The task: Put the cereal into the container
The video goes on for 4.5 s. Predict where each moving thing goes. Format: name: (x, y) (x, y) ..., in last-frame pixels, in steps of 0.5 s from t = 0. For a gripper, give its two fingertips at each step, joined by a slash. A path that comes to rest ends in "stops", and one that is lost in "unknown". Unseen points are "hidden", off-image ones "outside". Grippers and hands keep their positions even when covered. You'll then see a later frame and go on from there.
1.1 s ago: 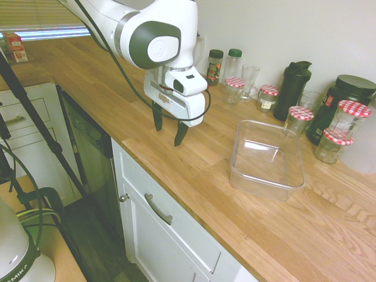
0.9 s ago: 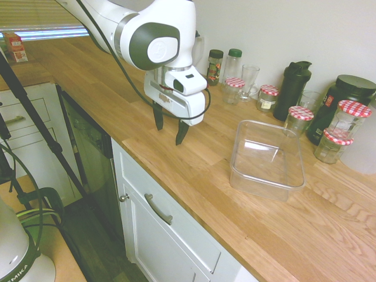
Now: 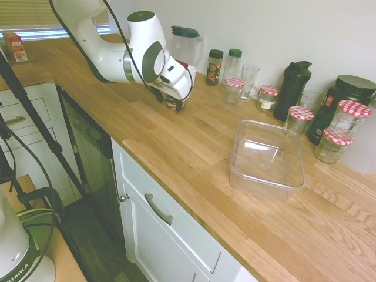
dark oatmeal cup: (176, 99) (176, 99) (176, 99) (176, 99) (196, 84) (232, 103) (261, 136) (267, 153) stops
gripper: (178, 108)/(162, 100) (182, 105)/(166, 97) (181, 105)/(165, 98) (182, 105)/(168, 98) (202, 89)/(190, 83) (255, 93)/(240, 84) (266, 148)/(250, 134) (275, 165)/(262, 150) (270, 169)/(258, 154) (267, 165)/(253, 145)

